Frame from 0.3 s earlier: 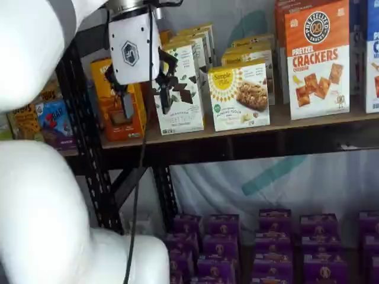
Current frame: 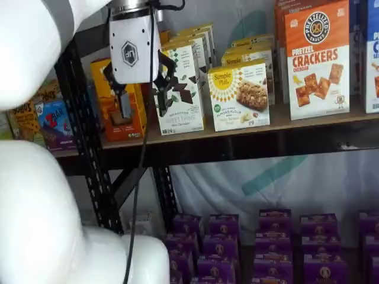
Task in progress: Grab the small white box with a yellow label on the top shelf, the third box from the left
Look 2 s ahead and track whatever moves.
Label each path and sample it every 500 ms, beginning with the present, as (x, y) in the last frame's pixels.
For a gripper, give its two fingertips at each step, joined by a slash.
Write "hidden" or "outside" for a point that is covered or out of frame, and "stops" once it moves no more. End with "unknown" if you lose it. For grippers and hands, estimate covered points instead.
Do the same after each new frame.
gripper: (127, 114)/(161, 114) (140, 110)/(173, 106) (161, 101)/(194, 94) (179, 92)/(212, 86) (192, 88)/(225, 81)

